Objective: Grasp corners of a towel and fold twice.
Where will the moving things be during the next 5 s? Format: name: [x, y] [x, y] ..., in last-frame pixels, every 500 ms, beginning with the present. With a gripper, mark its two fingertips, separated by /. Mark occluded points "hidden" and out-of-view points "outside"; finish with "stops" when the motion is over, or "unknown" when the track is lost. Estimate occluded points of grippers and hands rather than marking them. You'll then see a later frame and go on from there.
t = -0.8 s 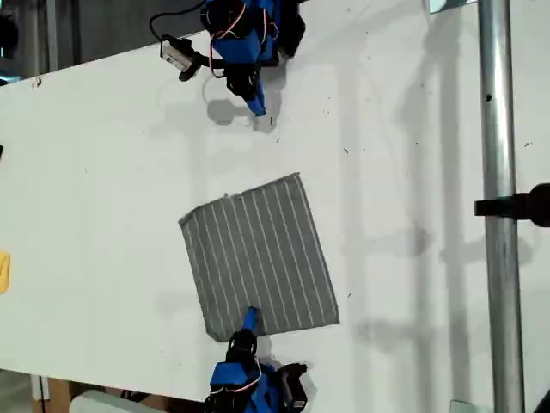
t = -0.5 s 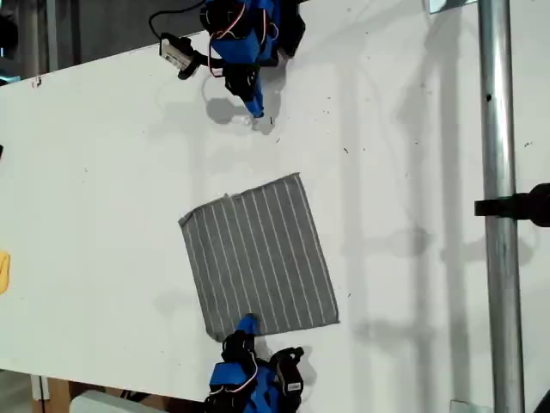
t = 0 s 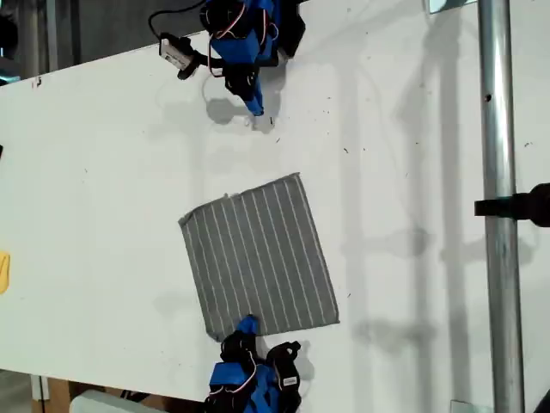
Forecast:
robot's left gripper: [254, 316]/[254, 316] [258, 315]/[258, 315] [288, 312]/[288, 312] [309, 320]/[309, 320] [309, 320]/[309, 320] [310, 320]/[310, 320] [310, 311]/[318, 289] [321, 317]/[327, 295] [332, 308]/[332, 307] [323, 308]/[323, 307] [280, 309]/[280, 308]
robot's right gripper: [257, 111]/[257, 110] [246, 120]/[246, 120] [254, 156]/[254, 155] [281, 170]/[263, 155] [283, 176]/[264, 161] [284, 186]/[283, 186] [284, 186]/[284, 186] [285, 186]/[284, 186] [285, 186]/[284, 186] [298, 176]/[298, 176] [252, 196]/[252, 195]

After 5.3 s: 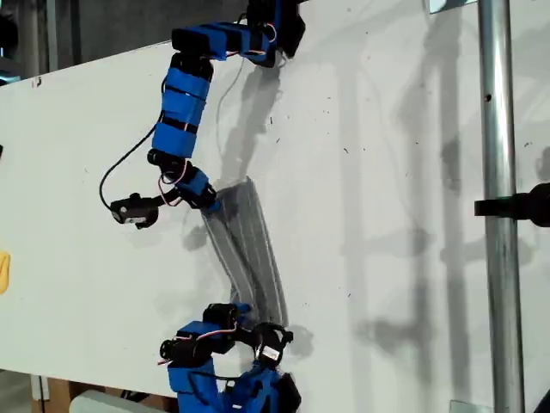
gray striped towel: [247, 251] [240, 256] [242, 254] [241, 251] [241, 250] [241, 250] [241, 250] [242, 248] [259, 206] [274, 176] [284, 188]
robot's left gripper: [248, 309]/[248, 308] [246, 316]/[246, 315] [258, 314]/[258, 313] [261, 324]/[260, 307] [264, 323]/[264, 323] [273, 308]/[273, 307] [277, 307]/[277, 307] [284, 310]/[284, 310] [286, 312]/[286, 312] [287, 313]/[287, 313] [287, 317]/[287, 317]
robot's right gripper: [214, 207]/[214, 206] [219, 209]/[218, 208] [236, 202]/[236, 202] [232, 186]/[223, 172] [231, 133]/[226, 111] [255, 105]/[258, 78] [232, 149]/[233, 123] [221, 190]/[222, 165] [232, 188]/[232, 187] [255, 108]/[255, 107] [274, 202]/[273, 193]

